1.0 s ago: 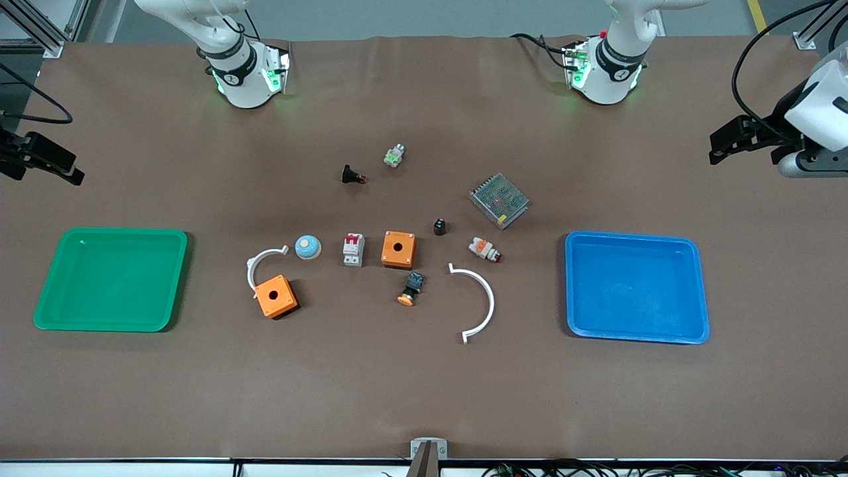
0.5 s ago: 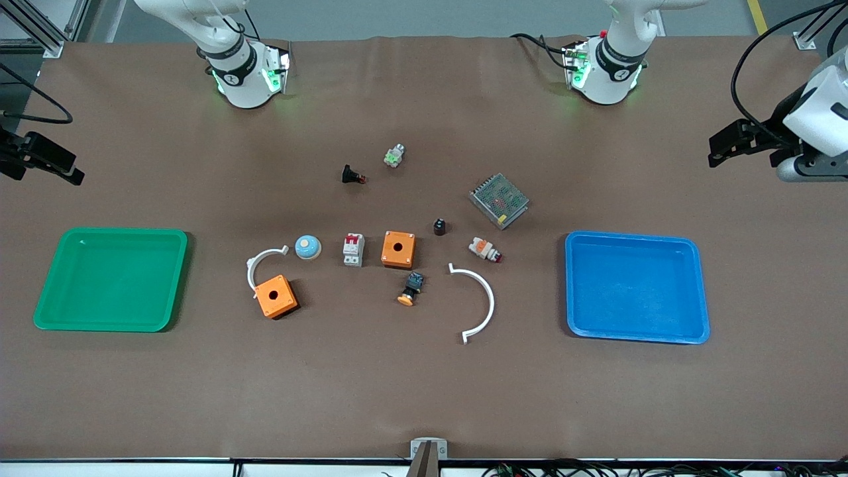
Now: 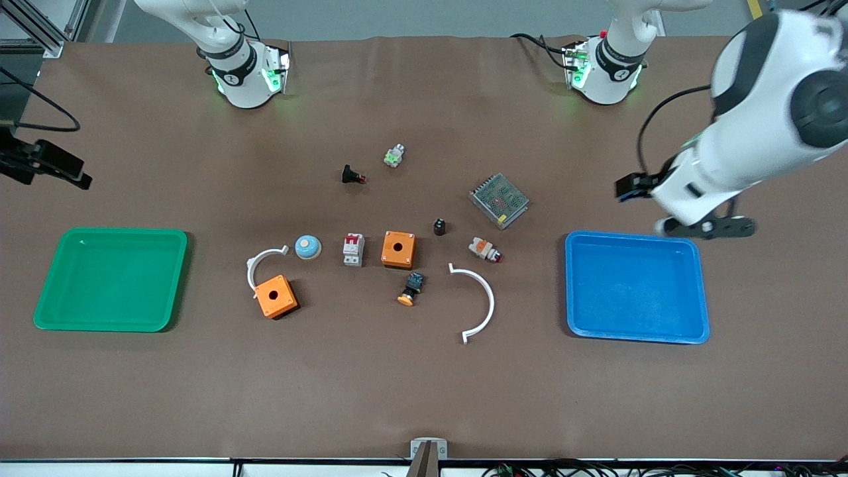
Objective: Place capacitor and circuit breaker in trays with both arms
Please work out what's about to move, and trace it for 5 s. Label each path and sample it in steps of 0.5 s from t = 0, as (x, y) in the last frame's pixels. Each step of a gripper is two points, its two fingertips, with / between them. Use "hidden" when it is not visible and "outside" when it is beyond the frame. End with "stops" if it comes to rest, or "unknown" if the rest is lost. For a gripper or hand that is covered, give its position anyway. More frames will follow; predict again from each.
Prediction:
small black cylindrical capacitor: (440, 227) (440, 227) (440, 227) hidden hidden hidden (448, 245) (538, 270) (614, 286) (637, 290) (641, 291)
white and red circuit breaker: (354, 249) (354, 249) (354, 249) (354, 249) (354, 249) (354, 249) (354, 249) (346, 247) (266, 241) (164, 248) (114, 260)
robot's left gripper: (624, 197)/(674, 197) (536, 223)/(578, 213) (465, 239)/(496, 219) (439, 245)/(458, 227) (429, 237)/(445, 221) (432, 233)/(442, 224) (447, 243)/(455, 233) (542, 266)/(552, 256) (620, 284)/(631, 276) (636, 288)/(647, 282) (636, 299)/(660, 284)
robot's right gripper: (34, 180)/(88, 184) (115, 215)/(163, 214) (244, 222)/(288, 220) (321, 232)/(359, 234) (333, 242)/(368, 245) (333, 250)/(367, 253) (342, 253)/(357, 254) (338, 248)/(352, 250) (255, 241)/(272, 244) (132, 251)/(148, 254) (95, 269)/(111, 271)

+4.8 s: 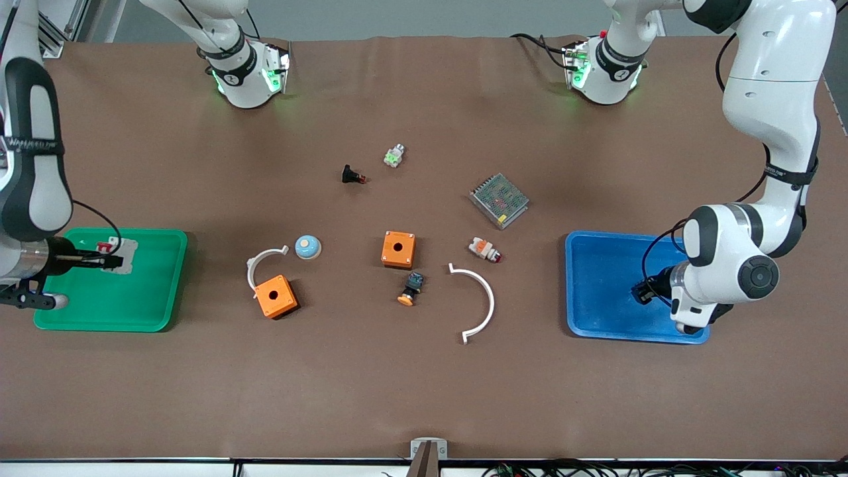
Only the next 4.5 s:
white and red circuit breaker: (118, 254) (106, 270) (96, 284) stops
robot's left gripper: (636, 292)/(652, 281) (672, 294)/(707, 277) (742, 225)/(795, 217) (738, 163)/(795, 159) (722, 157)/(778, 154) (720, 159)/(777, 156) (728, 161)/(786, 157) (726, 164)/(783, 161) (721, 165)/(778, 162) (715, 164)/(772, 162)
robot's right gripper: (103, 260)/(118, 262) (87, 280)/(102, 280) (81, 288)/(96, 288) (82, 292)/(100, 292) (72, 272)/(107, 274) (101, 216)/(141, 223) (82, 174)/(127, 183) (25, 172)/(75, 181) (5, 173)/(57, 183) (15, 180)/(67, 190)

